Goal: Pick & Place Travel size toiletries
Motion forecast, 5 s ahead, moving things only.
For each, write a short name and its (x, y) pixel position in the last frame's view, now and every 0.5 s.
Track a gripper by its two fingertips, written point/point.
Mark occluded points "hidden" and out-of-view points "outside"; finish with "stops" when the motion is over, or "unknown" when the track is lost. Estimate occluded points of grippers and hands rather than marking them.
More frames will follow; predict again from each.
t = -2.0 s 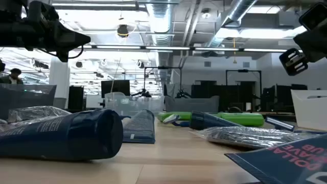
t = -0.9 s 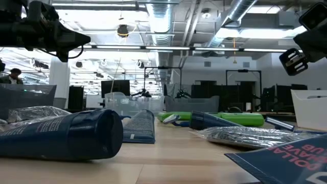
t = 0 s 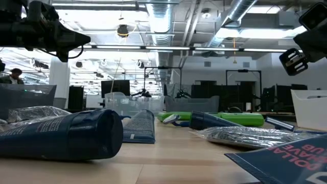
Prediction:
blue razor: (115, 119) (115, 119) (115, 119) (115, 119) (115, 119) (115, 119) (115, 119) (115, 119) (115, 118) (117, 112) (130, 69)
robot's left gripper: (90, 40)/(90, 40) (90, 36)/(90, 36) outside outside (134, 7)/outside (125, 64)/(123, 57) (120, 103)/(118, 103) (120, 121)/(118, 124) (120, 125)/(120, 125) (125, 114)/(125, 114) (138, 66)/(139, 66)

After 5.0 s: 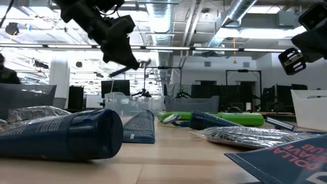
blue razor: (130, 68) (129, 70) (135, 84) (128, 101) (128, 112) stops
robot's left gripper: (138, 68)/(139, 67) (133, 69)/(134, 68) (139, 88)/(141, 88) (134, 102)/(136, 102) (134, 101)/(137, 102) (140, 66)/(145, 64) (151, 27)/(154, 19) (183, 58)/(191, 52) (192, 98)/(201, 96) (189, 122)/(198, 124) (192, 127)/(196, 128)
robot's right gripper: (293, 43)/(293, 43) (285, 46)/(285, 46) stops

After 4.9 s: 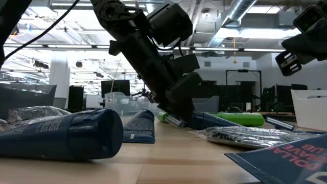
blue razor: (183, 122) (182, 122) (183, 95) (161, 62) (129, 84) (127, 92) (126, 99) (128, 106) (130, 112) stops
robot's left gripper: (191, 126)/(197, 127) (193, 127)/(194, 128) (193, 93)/(195, 93) (162, 62)/(163, 62) (129, 85)/(130, 85) (126, 94)/(127, 94) (127, 93)/(128, 93) (129, 92)/(132, 92) (143, 61)/(148, 57) outside (107, 10)/(107, 10)
robot's right gripper: (283, 47)/(283, 47) (283, 47)/(283, 47) (283, 47)/(283, 47) (283, 47)/(283, 47) (283, 47)/(283, 47) (283, 47)/(283, 47) (283, 47)/(283, 47) (283, 47)/(283, 47) (278, 34)/(278, 34) (243, 11)/(243, 11) (232, 64)/(233, 65)

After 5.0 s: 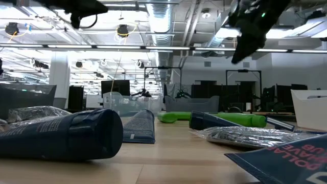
blue razor: hidden hidden hidden hidden hidden (225, 90) (177, 72) (142, 77) (136, 98) (135, 113) (135, 113)
robot's left gripper: (107, 10)/(107, 10) (96, 19)/(96, 19) stops
robot's right gripper: (232, 64)/(233, 65) (234, 95)/(235, 95) (236, 110)/(236, 110) (241, 124)/(241, 123) (239, 122)/(240, 122) (229, 101)/(229, 101) (177, 74)/(178, 74) (139, 78)/(140, 79) (139, 90)/(142, 91) (147, 69)/(152, 71) (188, 25)/(187, 30)

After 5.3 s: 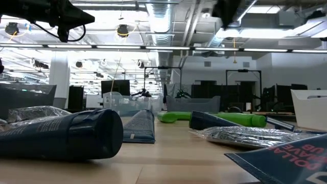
blue razor: (279, 125) (279, 125) (279, 125) (279, 125) (279, 125) (279, 125) (279, 126) (270, 121) (227, 96) (184, 70) (148, 68)
robot's right gripper: (230, 25)/(226, 32) (276, 75)/(257, 80) (289, 99)/(266, 104) (275, 102)/(263, 106) (271, 106)/(261, 108) (274, 122)/(265, 123) (279, 130)/(273, 129) (275, 130)/(273, 130) (239, 104)/(238, 105) (161, 55)/(161, 55) (128, 64)/(129, 64)

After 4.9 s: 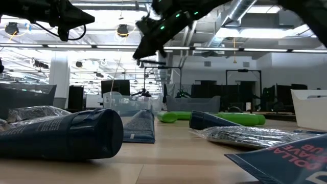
blue razor: (151, 63) (141, 90) (140, 109) (139, 111) stops
blue razor: (314, 133) (314, 133) (314, 133) (314, 133) (314, 133) (314, 133) (314, 133) (314, 133) (314, 133) (298, 132) (222, 103)
navy blue tube: (217, 122) (217, 122) (217, 122) (217, 122) (217, 122) (217, 122) (217, 122) (217, 122) (217, 122) (217, 122) (209, 121)
robot's right gripper: (133, 59)/(134, 59) (124, 79)/(126, 80) (137, 54)/(143, 59) (182, 26)/(182, 35) (256, 38)/(254, 46) (312, 98)/(306, 103) outside/(323, 131) outside/(326, 145) (316, 146)/(315, 145) (277, 134)/(278, 134) (206, 100)/(206, 101)

